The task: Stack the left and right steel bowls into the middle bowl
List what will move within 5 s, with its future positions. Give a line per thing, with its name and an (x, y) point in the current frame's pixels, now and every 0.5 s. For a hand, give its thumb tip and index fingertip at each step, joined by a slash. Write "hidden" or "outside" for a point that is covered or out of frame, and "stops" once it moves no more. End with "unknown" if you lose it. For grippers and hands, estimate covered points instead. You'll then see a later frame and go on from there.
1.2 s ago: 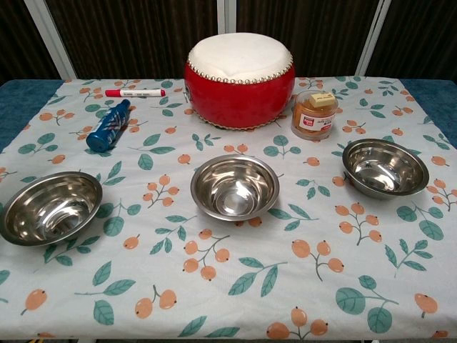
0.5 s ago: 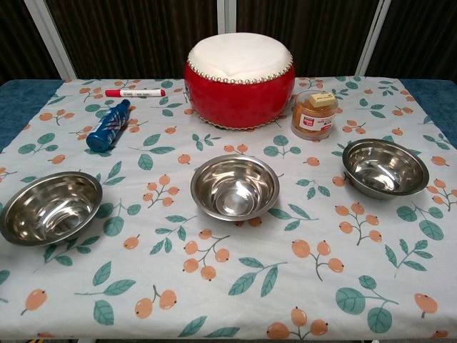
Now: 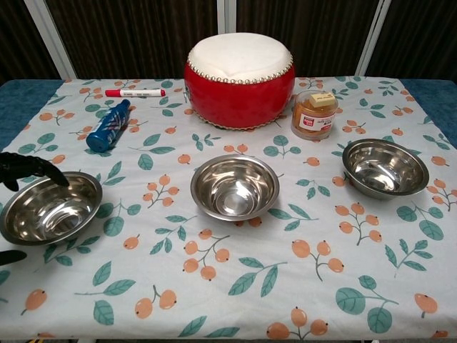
steel bowl: (51, 209) (51, 209) (50, 207) (60, 197) (121, 160) (205, 160) (239, 183) (243, 188) stops
steel bowl: (385, 169) (385, 169) (385, 169) (385, 169) (385, 169) (385, 169) (385, 169) (385, 169) (384, 169) (383, 169) (373, 154)
left robot hand: (25, 255)/(67, 184) (38, 262)/(68, 216) (55, 244)/(59, 229) (64, 236)/(50, 225) (121, 203)/(107, 192) (200, 204)/(189, 193) (196, 214)/(234, 162) (71, 159)/(104, 89) outside outside outside
right robot hand: outside outside outside outside outside outside outside (456, 182)/(433, 114) (421, 190)/(406, 145) (377, 199)/(371, 184) (370, 187)/(374, 176)

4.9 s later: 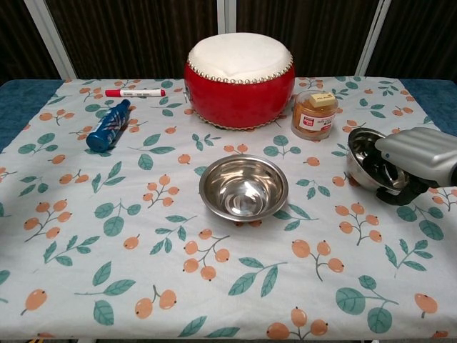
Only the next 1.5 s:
steel bowl: (380, 161) (345, 124) (258, 155) (245, 183)
right robot hand: (378, 192)/(381, 182) (341, 166)/(350, 153) (273, 191)/(261, 169) (335, 146)/(288, 61)

